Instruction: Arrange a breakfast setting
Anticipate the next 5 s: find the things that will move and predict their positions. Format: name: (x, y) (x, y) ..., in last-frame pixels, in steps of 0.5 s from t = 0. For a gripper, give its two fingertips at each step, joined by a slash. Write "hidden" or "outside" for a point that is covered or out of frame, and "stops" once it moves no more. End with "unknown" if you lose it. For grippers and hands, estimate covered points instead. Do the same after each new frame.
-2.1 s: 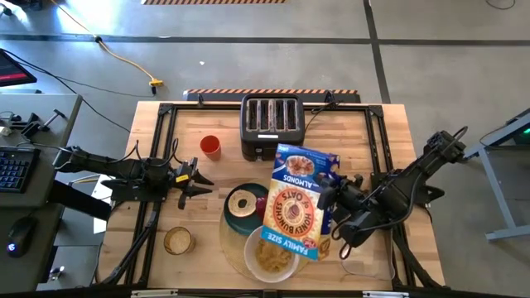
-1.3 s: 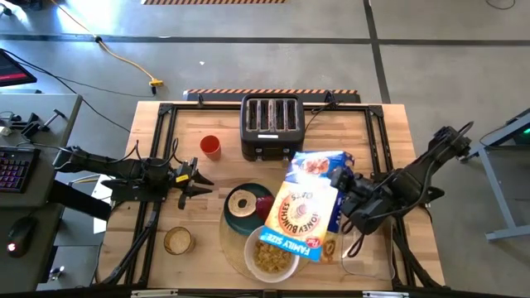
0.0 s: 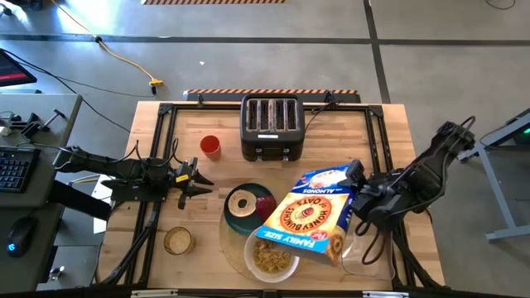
Honey Bunches of Oats cereal box: (312, 212) (315, 199) (329, 163) (348, 113) (355, 99) (359, 94) (357, 98) (351, 102) (350, 109) stops
robot's right gripper: (340, 188)/(339, 185) (345, 185)/(344, 181) (353, 172)/(352, 168) (357, 144)/(358, 139) (355, 129)/(358, 126) (353, 128)/(356, 127) (349, 130)/(353, 129) (341, 133)/(344, 133) (340, 140)/(343, 140) (341, 142)/(344, 142) (341, 146)/(346, 146)

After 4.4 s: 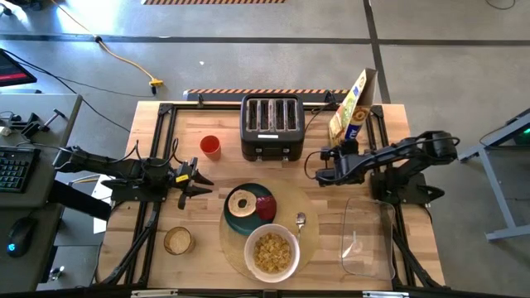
robot's right gripper: (342, 141)/(345, 142) (341, 144)/(345, 145) (339, 147)/(348, 148) (334, 150)/(349, 151) (331, 150)/(349, 150) (332, 159)/(350, 159) (321, 168)/(337, 165) (307, 169)/(319, 160) (312, 171)/(316, 151) (334, 175)/(333, 152) (339, 176)/(338, 154)

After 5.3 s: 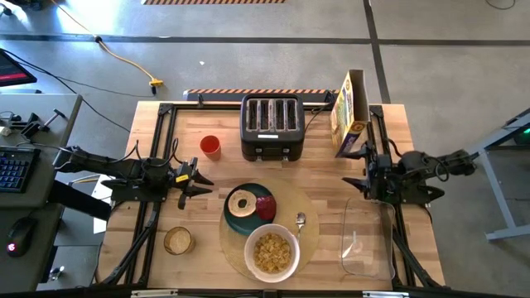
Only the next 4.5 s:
robot's right gripper: (342, 178)/(341, 157) (341, 180)/(339, 160) (337, 183)/(335, 163) (339, 199)/(332, 180) stops

